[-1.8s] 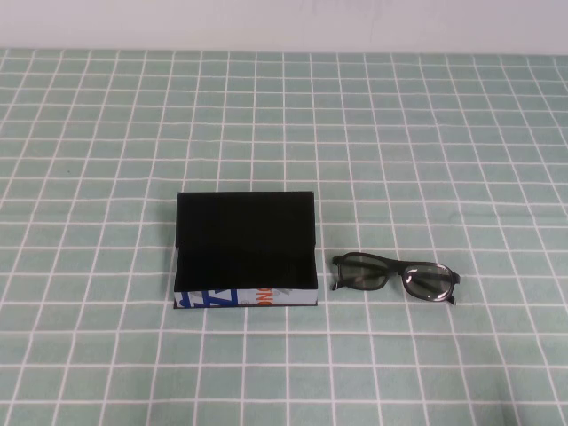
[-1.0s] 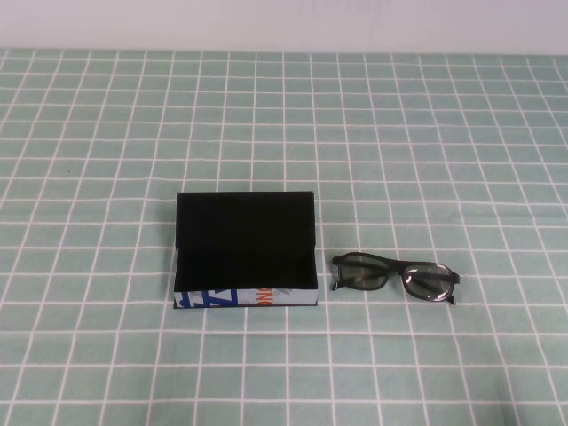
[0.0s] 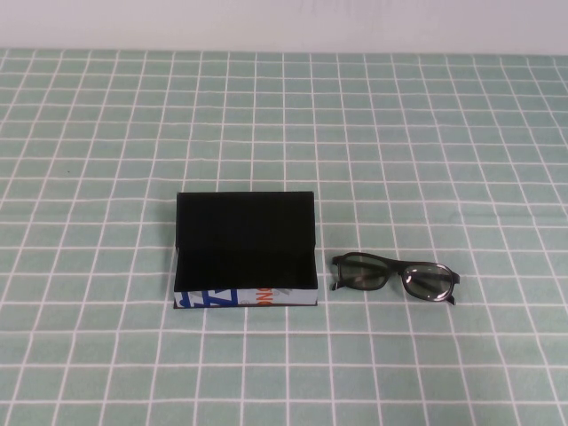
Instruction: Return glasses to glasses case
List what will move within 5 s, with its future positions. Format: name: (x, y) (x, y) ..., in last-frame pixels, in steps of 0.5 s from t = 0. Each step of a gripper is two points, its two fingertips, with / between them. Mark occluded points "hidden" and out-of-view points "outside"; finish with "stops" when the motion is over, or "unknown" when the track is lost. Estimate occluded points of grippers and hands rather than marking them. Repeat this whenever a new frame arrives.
black-framed glasses: (396, 276) (396, 276) (396, 276) (396, 276) (396, 276) (396, 276) (396, 276) (396, 276) (397, 277) (390, 264) (344, 176)
robot's left gripper: outside outside outside outside outside (63, 160)/(63, 160) (81, 159)/(81, 159) (83, 172)/(83, 172) (82, 175)/(83, 175) (79, 181)/(79, 181) (78, 186)/(79, 186)
robot's right gripper: outside outside outside outside outside (473, 207)/(473, 207) (393, 240)/(402, 218) (384, 268)/(393, 246) (385, 276)/(392, 260) (391, 271)/(392, 270) (340, 167)/(340, 166)

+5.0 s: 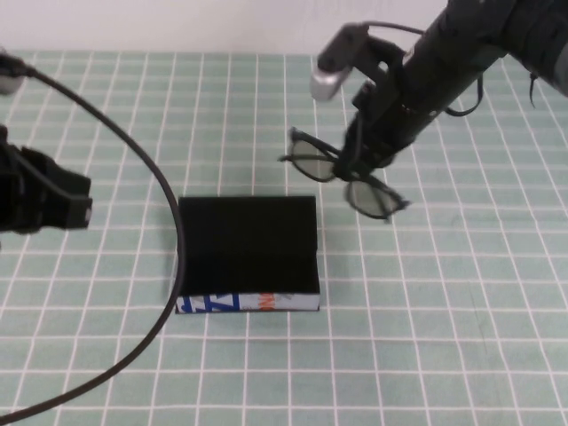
black-framed glasses: (344, 176) (277, 217) (248, 245) (247, 262) (247, 273) stops
robot's left gripper: (78, 186)/(79, 186) (72, 163)/(72, 163) (71, 162)/(71, 162) (69, 162)/(69, 162) (102, 232)/(102, 232) (200, 304)/(200, 304) (219, 312)/(219, 312) (224, 308)/(224, 308) (226, 316)/(226, 316) stops
robot's right gripper: (340, 167)/(340, 166) (254, 206)/(254, 205) (248, 247)/(248, 246) (243, 255)/(244, 246) (242, 179)/(243, 179) (276, 119)/(276, 119) (283, 160)/(283, 160) (286, 192)/(286, 192) (280, 189)/(280, 189) stops

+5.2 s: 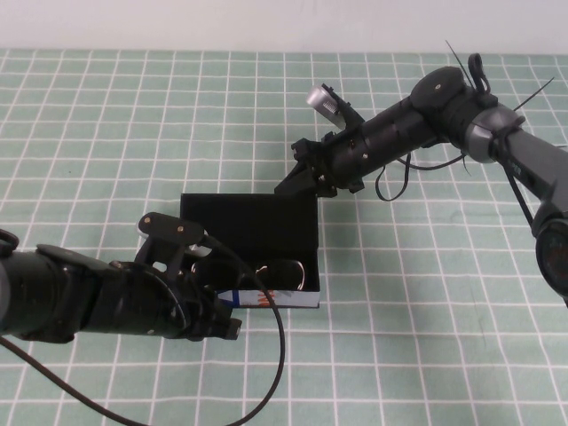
black glasses case: (248, 251) (249, 251) (249, 251) (249, 252) (247, 260) (247, 272) (246, 274) stops
robot's left gripper: (227, 315)/(227, 315) (227, 315)/(227, 315) (226, 315)/(226, 315) (225, 314)/(225, 314) (225, 314)/(225, 314) (225, 314)/(225, 314) (245, 310)/(245, 310) (202, 382)/(202, 382) (86, 281)/(86, 281) (24, 310)/(24, 310) outside
robot's right gripper: (280, 195)/(280, 195) (272, 185)/(272, 185) (288, 190)/(288, 190) (284, 190)/(284, 190) (245, 200)/(245, 200) (241, 263)/(241, 263) (238, 255)/(238, 255) (230, 115)/(230, 115) (255, 70)/(255, 70) (294, 9)/(294, 9) outside

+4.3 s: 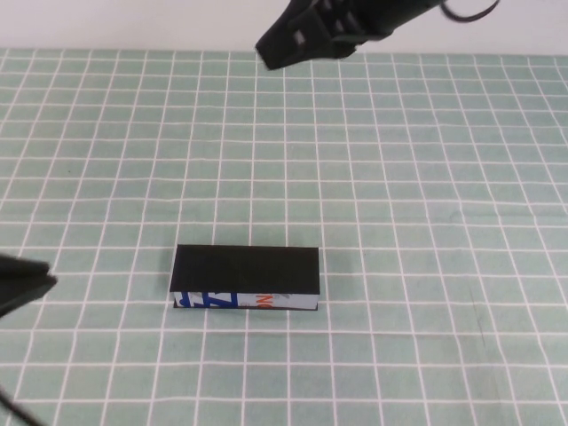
robot's left gripper: (42, 278)/(42, 278) (5, 329)/(5, 329) (20, 278)/(20, 278) (23, 272)/(23, 272) (23, 272)/(24, 272) (17, 258)/(17, 258) outside outside stops
robot's right gripper: (270, 52)/(270, 52) outside (554, 203)/(554, 203) (546, 309)/(546, 308) (546, 308)/(547, 308) (546, 308)/(547, 308) (546, 308)/(547, 308) (546, 308)/(547, 308) (536, 328)/(536, 328) (553, 347)/(553, 347) outside

